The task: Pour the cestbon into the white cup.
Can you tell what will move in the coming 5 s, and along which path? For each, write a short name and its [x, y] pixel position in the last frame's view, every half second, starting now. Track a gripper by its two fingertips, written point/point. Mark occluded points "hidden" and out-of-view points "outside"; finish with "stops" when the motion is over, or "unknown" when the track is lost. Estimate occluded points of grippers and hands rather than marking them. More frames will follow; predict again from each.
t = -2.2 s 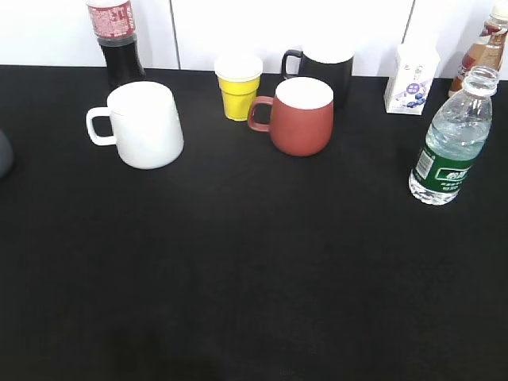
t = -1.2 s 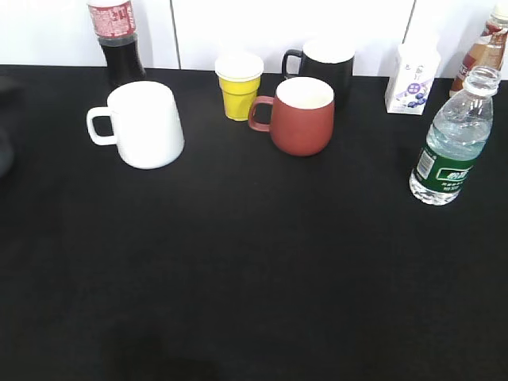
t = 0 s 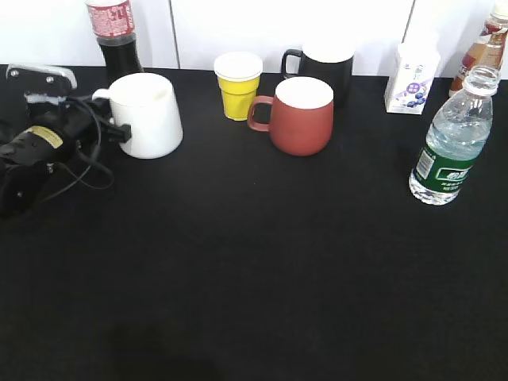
white mug: [143, 115] [156, 126] [167, 132] [168, 129] [167, 128] [170, 135] [233, 158] [329, 158] [362, 148] stops
green-label water bottle: [452, 140] [452, 140] [452, 140] [452, 140] [452, 140] [454, 135] [458, 79] [458, 30] [456, 24] stops
robot's left gripper: [106, 102]/[111, 103] [123, 86]/[126, 87] [149, 91]/[152, 92] [145, 87]/[148, 88] [145, 87]/[147, 88] [150, 94]/[152, 95] [207, 119]/[209, 121] [332, 99]/[335, 101] [335, 93]/[337, 94] [335, 92]/[337, 94] [328, 93]/[331, 95]
robot's right gripper: outside outside outside [490, 191]/outside [431, 178]/[479, 178] [411, 150]/[443, 148] [389, 125]/[420, 105] [415, 29]/outside [427, 25]/outside [448, 9]/outside [451, 6]/outside

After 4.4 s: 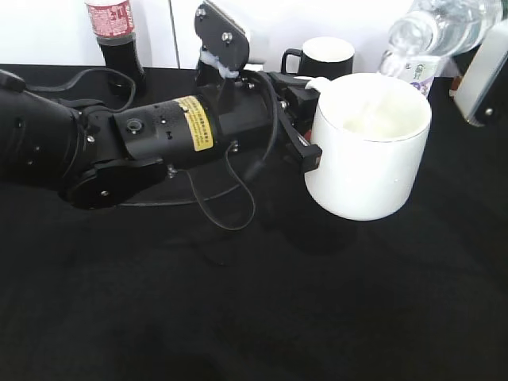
white mug: [364, 145] [360, 145] [358, 145] [357, 147] [340, 124] [285, 95] [215, 109] [160, 121] stops
green-label water bottle: [456, 24] [457, 22] [458, 20] [457, 18] [461, 17] [469, 18] [469, 18] [469, 19] [462, 43] [445, 93] [431, 116]
robot's left gripper: [335, 92]/[337, 94] [330, 90]/[333, 91] [327, 95]/[330, 96] [326, 97]/[329, 98] [327, 97]/[329, 99] [182, 13]/[185, 14] [100, 71]/[103, 71] [129, 102]/[131, 102] [88, 131]/[109, 133] [71, 94]/[94, 102] [73, 96]/[96, 104]
robot's right gripper: [437, 18]/outside [451, 7]/outside [453, 3]/outside outside [425, 19]/outside [425, 25]/[461, 17] [426, 26]/[461, 17] [426, 25]/[461, 17] [428, 23]/[464, 16] [401, 117]/[432, 111] [391, 136]/[431, 133]

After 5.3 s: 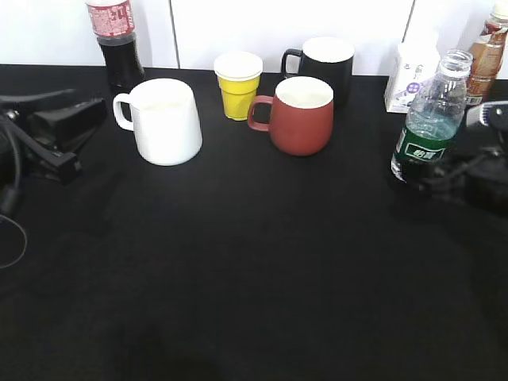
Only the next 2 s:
robot's left gripper: [74, 100]/[97, 107] outside/[30, 154] outside stops
robot's right gripper: [406, 169]/[449, 165] [486, 156]/outside outside stops

